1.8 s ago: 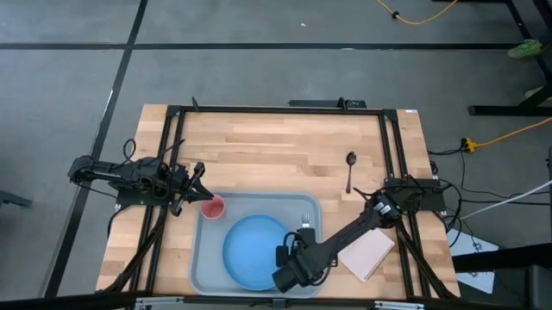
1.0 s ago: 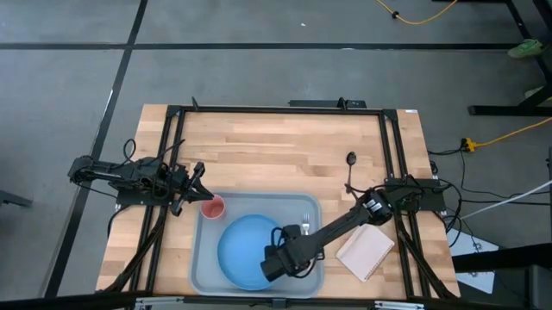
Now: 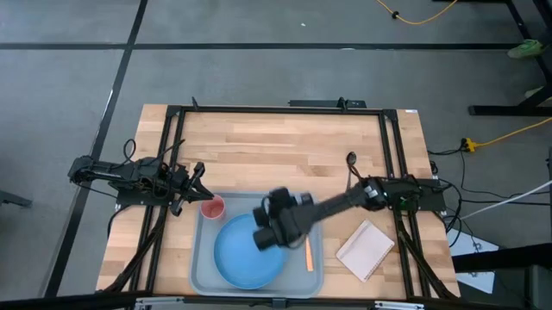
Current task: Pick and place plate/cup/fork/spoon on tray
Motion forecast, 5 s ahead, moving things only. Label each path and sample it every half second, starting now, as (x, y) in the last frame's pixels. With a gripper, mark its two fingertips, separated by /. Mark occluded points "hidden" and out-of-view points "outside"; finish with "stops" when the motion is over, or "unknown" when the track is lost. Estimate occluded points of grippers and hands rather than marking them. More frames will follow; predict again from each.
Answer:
dark metal spoon: (350, 171) (350, 171) (350, 171) (350, 171) (350, 171) (350, 171) (348, 171) (340, 170) (311, 177) (275, 218) (289, 222)
robot's right gripper: (278, 198)/(283, 196) (292, 136)/(296, 133) (343, 161)/(347, 160) (343, 180)/(348, 181) (347, 177)/(351, 178) (347, 177)/(352, 178) (348, 178)/(348, 178) (338, 179)/(338, 179) (306, 180)/(306, 180) (273, 224)/(273, 224) (280, 235)/(280, 235)

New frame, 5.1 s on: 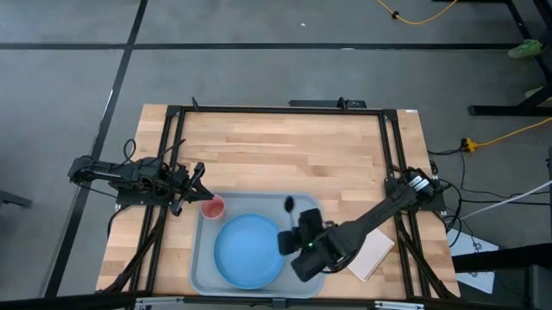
dark metal spoon: (293, 222) (297, 239) (297, 243) (296, 243) (295, 243) (296, 242) (297, 242) hidden hidden hidden hidden
robot's right gripper: (293, 229)/(293, 229) (301, 247)/(301, 247) (299, 250)/(299, 250) (297, 249)/(298, 249) (293, 251)/(294, 251) (295, 248)/(296, 248) (298, 248)/(299, 248) (297, 248)/(298, 248) (294, 245)/(299, 245) (280, 240)/(285, 236) (275, 247)/(277, 241)

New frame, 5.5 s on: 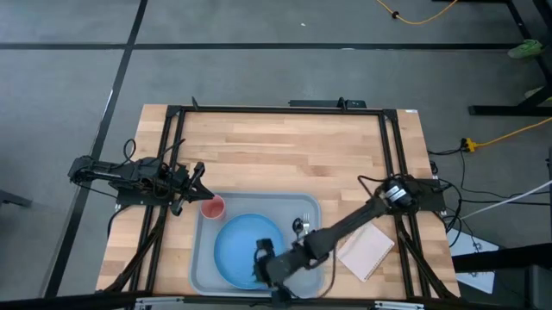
robot's right gripper: (252, 281)/(250, 275) (282, 244)/(280, 238) (318, 198)/(318, 193) (334, 184)/(334, 179) (340, 175)/(341, 170) (343, 197)/(341, 192) (342, 198)/(341, 193) (342, 198)/(341, 193) (342, 198)/(341, 193) (344, 196)/(343, 191) (349, 192)/(347, 187)

